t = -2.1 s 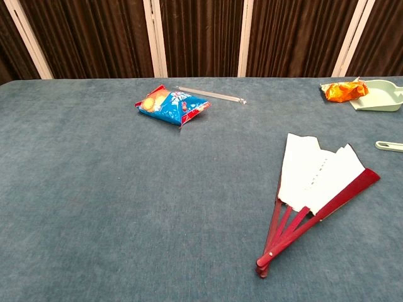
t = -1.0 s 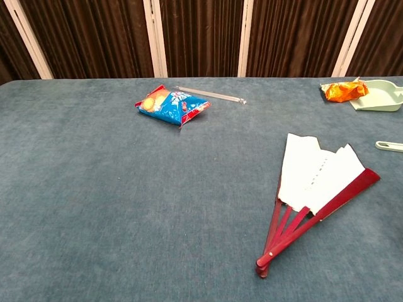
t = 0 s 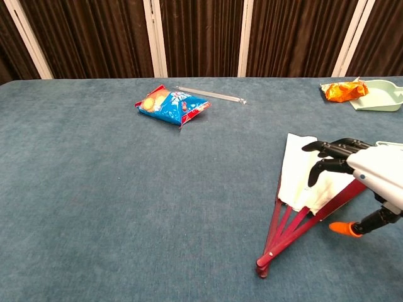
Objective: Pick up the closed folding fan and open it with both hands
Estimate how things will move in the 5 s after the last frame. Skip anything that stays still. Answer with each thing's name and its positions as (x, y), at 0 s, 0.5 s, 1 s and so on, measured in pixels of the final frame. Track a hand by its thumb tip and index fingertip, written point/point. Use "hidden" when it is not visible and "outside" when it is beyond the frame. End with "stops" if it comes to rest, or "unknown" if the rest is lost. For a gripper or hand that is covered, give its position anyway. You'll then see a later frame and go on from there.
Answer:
folding fan with red ribs: (313, 191) (313, 191) (313, 191) (313, 191) (312, 191) (312, 191) (319, 182) (321, 138) (304, 83) (242, 62) (201, 48)
right robot hand: (330, 226)/(310, 186) (332, 220)/(316, 186) (333, 214)/(319, 188) (335, 216)/(324, 193) (331, 217)/(326, 200) (329, 209)/(329, 199) (336, 188)/(338, 180) (327, 129)/(330, 118) (289, 55)/(291, 38) (219, 36)/(222, 19) (185, 22)/(189, 6)

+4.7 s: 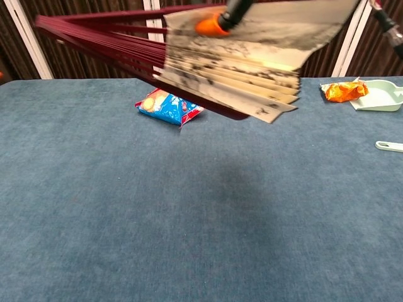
folding fan with red ribs: (214, 53) (193, 45) (180, 41) (178, 42) (181, 43) (189, 44) (196, 44) (210, 45) (227, 44) (236, 42) (230, 38)
left robot hand: outside outside (116, 139)/(127, 86) (145, 140)/(154, 93) (167, 143)/(175, 103) (170, 119)/(171, 89) (175, 112)/(174, 89) (180, 110)/(179, 92) (180, 106)/(178, 92) (163, 93)/(161, 82) (130, 66)/(131, 59)
right robot hand: (196, 28)/(200, 9) (177, 18)/(183, 3) (165, 15)/(172, 0) (164, 17)/(171, 0) (167, 16)/(174, 0) (175, 18)/(182, 0) (181, 18)/(188, 0) (196, 16)/(201, 0) (213, 10)/(219, 0) (235, 3)/(239, 0) outside

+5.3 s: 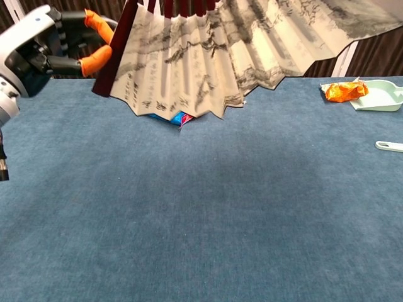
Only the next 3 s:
folding fan with red ribs: (220, 33) (213, 21) (212, 24) (213, 35) (215, 48) (244, 95) (254, 133)
left robot hand: (111, 49)/(114, 43) (96, 28)/(101, 20) (83, 19)/(89, 11) (83, 20)/(88, 13) (89, 27)/(95, 19) (83, 26)/(92, 8) outside
right robot hand: outside (295, 0)/(290, 0) (300, 0)/(295, 0) (305, 16)/(302, 9) (306, 40)/(310, 24) (321, 71)/(315, 48) (368, 97)/(351, 61)

